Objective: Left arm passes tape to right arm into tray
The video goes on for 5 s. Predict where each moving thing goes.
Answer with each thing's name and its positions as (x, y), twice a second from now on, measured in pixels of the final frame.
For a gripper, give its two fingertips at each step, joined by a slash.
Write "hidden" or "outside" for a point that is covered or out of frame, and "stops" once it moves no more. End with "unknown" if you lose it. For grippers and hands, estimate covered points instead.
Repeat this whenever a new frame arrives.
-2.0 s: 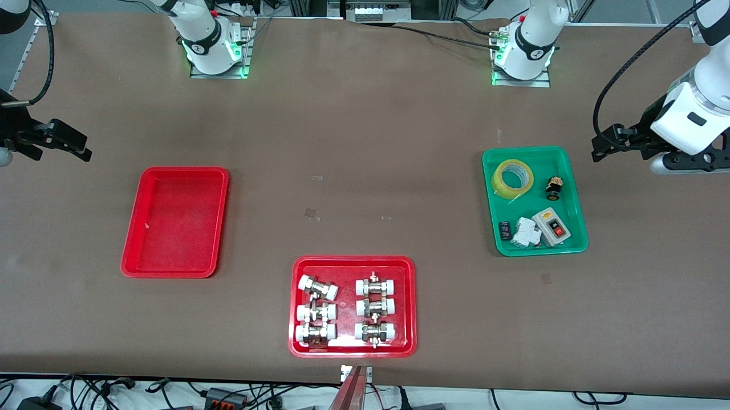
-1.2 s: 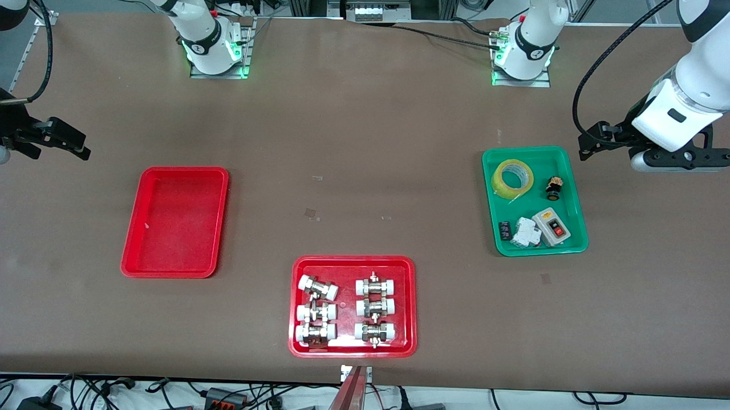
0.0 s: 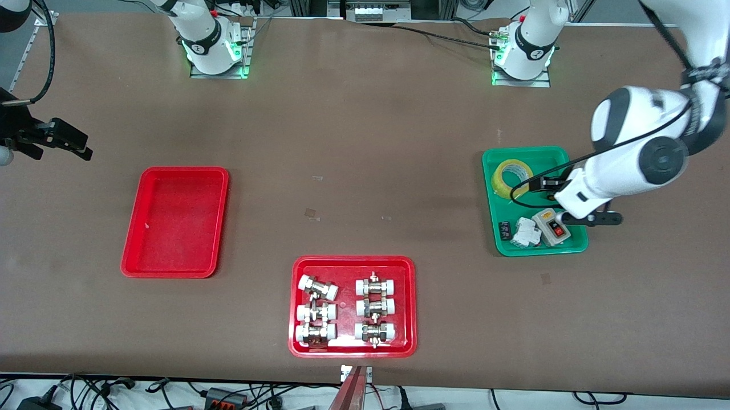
yellow tape roll: (512, 179) (512, 179) (512, 179) (512, 179) (517, 178) (527, 159) (451, 171) (401, 186) (353, 202) (323, 212) (323, 212)
robot's left gripper: (533, 189)/(568, 188) (514, 182)/(544, 182) (510, 177)/(538, 177) (520, 177)/(531, 177) (530, 176)/(536, 175) (547, 155)/(556, 155) (468, 168)/(477, 169) (376, 198)/(383, 197) (342, 202)/(348, 201) (335, 205)/(341, 203) (335, 206)/(341, 204)
robot's right gripper: (42, 156)/(88, 156) (46, 158)/(91, 159) (45, 159)/(90, 160) (44, 158)/(89, 160) (44, 159)/(89, 160) (45, 158)/(90, 160) (72, 161)/(113, 160) (175, 179)/(201, 174) (239, 204)/(255, 187) (275, 221)/(285, 203) (295, 221)/(305, 203)

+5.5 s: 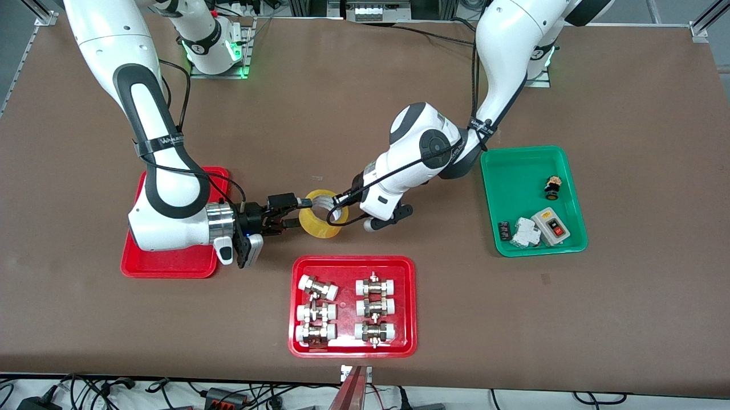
yellow tape roll: (323, 213) (323, 213) (323, 213) (315, 217) (306, 220) (297, 224) (226, 236) (184, 228) (184, 227) (179, 227) (178, 229)
robot's left gripper: (335, 206)/(341, 203) (335, 206)/(341, 203) (335, 206)/(341, 203) (335, 206)/(341, 204) (346, 217)/(370, 211) (425, 204)/(460, 203) (515, 186)/(555, 193) (579, 181)/(626, 186) (600, 183)/(648, 185) (594, 162)/(642, 163) (587, 154)/(632, 155)
robot's right gripper: (300, 221)/(310, 203) (303, 220)/(314, 201) (306, 218)/(313, 205) (306, 218)/(312, 207) (307, 218)/(313, 207) (284, 226)/(291, 215) (202, 239)/(206, 232) (169, 227)/(172, 222) (166, 225)/(171, 219) stops

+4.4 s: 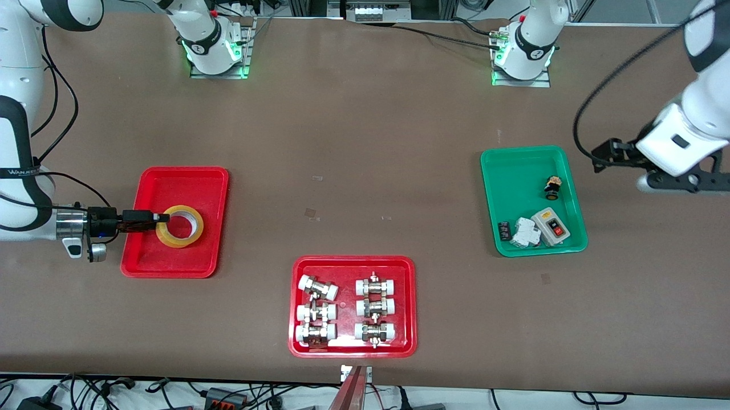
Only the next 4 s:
robot's left gripper: (598, 169)/(646, 170) (590, 154)/(636, 155) (585, 154)/(631, 155) stops
robot's right gripper: (164, 225)/(169, 218) (162, 225)/(173, 216) (145, 234)/(166, 220) (119, 233)/(150, 222) (69, 186)/(110, 182) (34, 176)/(78, 178) (16, 179)/(65, 182) (26, 163)/(74, 166) (44, 149)/(89, 151)

